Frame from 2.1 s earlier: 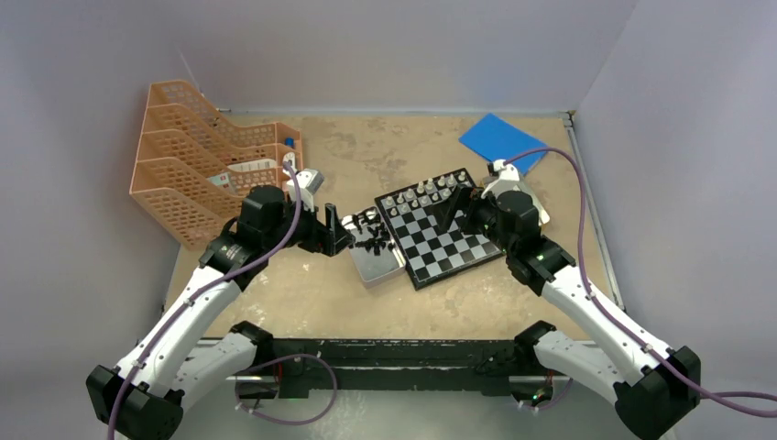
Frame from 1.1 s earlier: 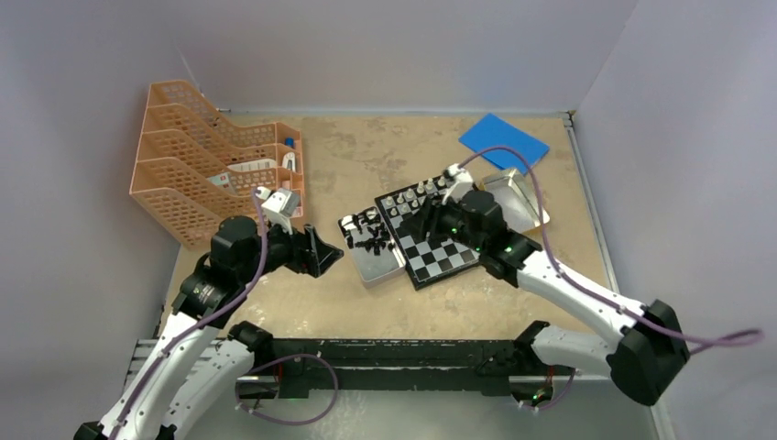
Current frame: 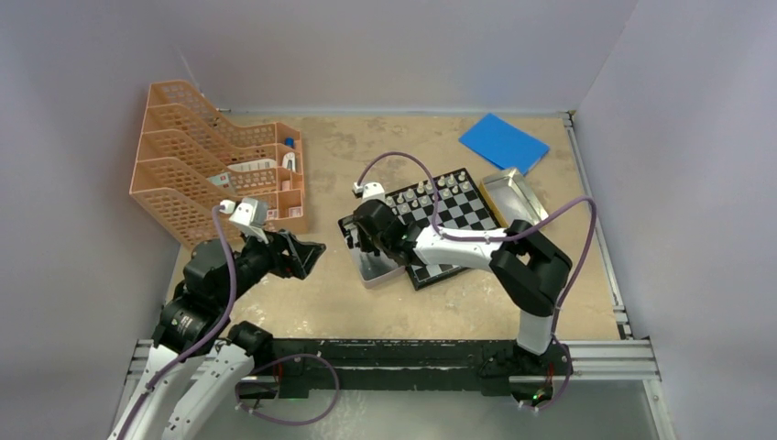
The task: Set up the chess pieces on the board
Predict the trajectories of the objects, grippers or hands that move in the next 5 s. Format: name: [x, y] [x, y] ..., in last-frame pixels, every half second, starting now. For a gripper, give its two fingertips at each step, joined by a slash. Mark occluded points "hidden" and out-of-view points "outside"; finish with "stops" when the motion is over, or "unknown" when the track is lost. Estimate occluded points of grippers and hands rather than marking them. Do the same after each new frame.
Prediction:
robot's right gripper: [359, 236]/[363, 235] [365, 241]/[369, 239] [365, 242]/[368, 241] [364, 243]/[365, 243] [368, 228]/[369, 227] [415, 220]/[417, 220] [464, 223]/[466, 223] [492, 219]/[493, 219] [495, 224]/[497, 225] stops

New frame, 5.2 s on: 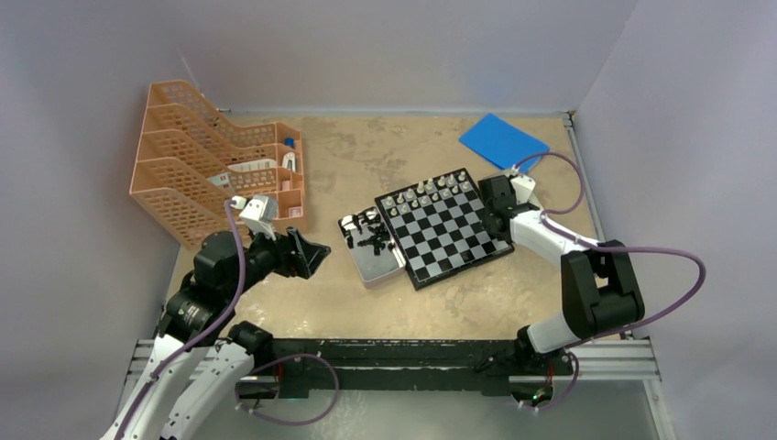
robot's left gripper: [302, 239]/[329, 247] [301, 239]/[328, 247] [312, 242]/[335, 245] [336, 214]/[355, 219] [318, 222]/[344, 234] [297, 230]/[327, 247] stops
robot's right gripper: [496, 226]/[498, 227] [494, 219]/[502, 223] [478, 195]/[487, 197] [451, 204]/[460, 204] [409, 204]/[418, 202] [365, 217]/[374, 212] [352, 232]/[360, 222] [353, 246]/[360, 233] [356, 244]/[363, 232] [358, 238]/[360, 234] [358, 221]/[360, 219]

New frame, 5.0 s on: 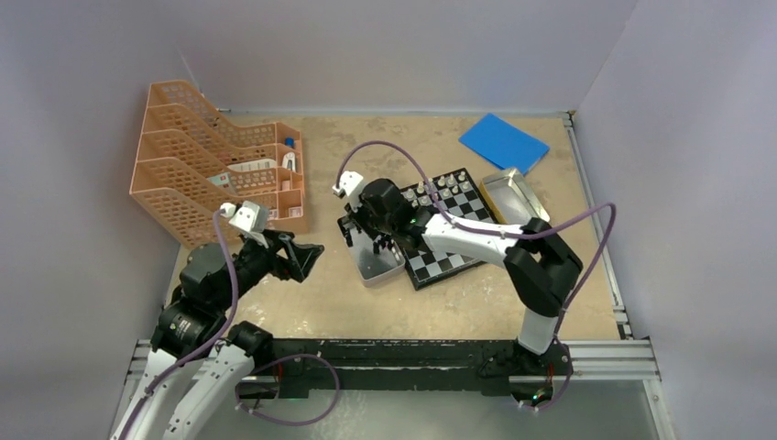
black chess piece: hidden hidden hidden [358, 219] [360, 222] [360, 227] [360, 232] [361, 242] [362, 253] [363, 255] [369, 249]
robot's left gripper: [295, 233]/[322, 245] [320, 238]/[340, 247] [352, 234]/[363, 245] [362, 229]/[368, 239] [364, 227]/[368, 235] [365, 228]/[367, 233] [363, 236]/[365, 240] [366, 251]/[367, 256] [366, 256]/[367, 261] [366, 257]/[366, 262] [362, 247]/[366, 263]
robot's right gripper: [358, 220]/[359, 218] [360, 212]/[362, 211] [359, 212]/[360, 212] [357, 206]/[358, 206] [358, 209]/[359, 209] [359, 217]/[360, 217] [365, 226]/[367, 225] [366, 219]/[371, 213] [360, 246]/[364, 240] [361, 252]/[365, 247] [371, 245]/[372, 243]

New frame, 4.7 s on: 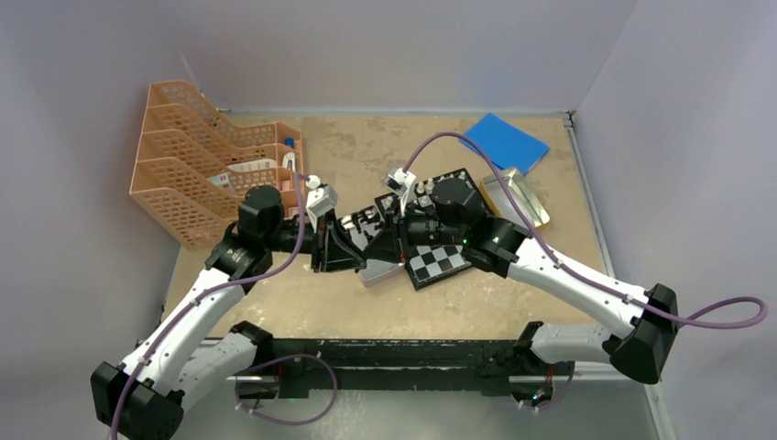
black chess piece: [363, 256] [374, 243] [387, 233] [384, 224] [379, 222] [376, 222] [375, 223] [375, 224] [375, 226] hidden hidden
robot's left gripper: [366, 257]/[366, 262] [358, 241]/[363, 260] [358, 237]/[359, 242] [364, 231]/[361, 233] [363, 230]/[360, 233] [363, 228]/[361, 230] [363, 227]/[362, 228] [363, 226]/[362, 227] [361, 224]/[361, 225] [350, 224]/[352, 225] [347, 245]/[349, 247]
robot's right gripper: [363, 252]/[365, 250] [384, 230]/[386, 228] [400, 224]/[400, 223] [396, 213]/[396, 212] [389, 213]/[389, 213] [386, 214]/[386, 214] [384, 215]/[385, 214] [384, 217]/[384, 217] [385, 222]/[386, 222] [420, 213]/[422, 213] [457, 229]/[460, 230]

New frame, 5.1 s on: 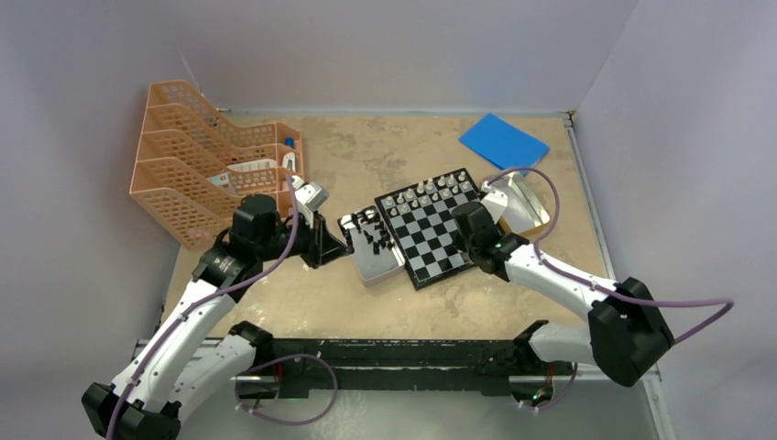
robot's right gripper: [460, 234]/[463, 235] [463, 243]/[466, 245] [457, 248]/[460, 249] [452, 251]/[455, 253] [457, 252]/[460, 254] [457, 251]/[460, 253] [458, 252]/[462, 254] [456, 261]/[467, 265] [456, 261]/[463, 265] stops

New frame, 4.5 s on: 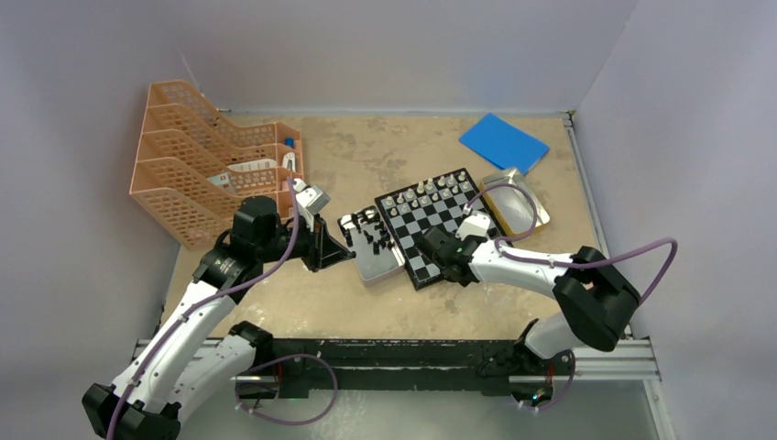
black chess pawn: [378, 230] [378, 230] [378, 230] [378, 230] hidden hidden hidden hidden [416, 261] stops
robot's left gripper: [350, 251]/[351, 253] [349, 251]/[351, 253] [350, 250]/[351, 252] [386, 224]/[388, 225] [421, 242]/[424, 243] [423, 261]/[426, 262] [418, 261]/[420, 262] [415, 259]/[422, 263] [423, 244]/[432, 249] [381, 220]/[390, 222] [369, 222]/[379, 221]
robot's right gripper: [455, 260]/[462, 263] [454, 259]/[461, 262] [451, 257]/[464, 262] [451, 213]/[484, 229] [504, 205]/[530, 219] [513, 209]/[537, 221] [510, 210]/[535, 221] [509, 209]/[534, 220] [501, 210]/[526, 220] [478, 215]/[506, 221] [473, 215]/[501, 221]

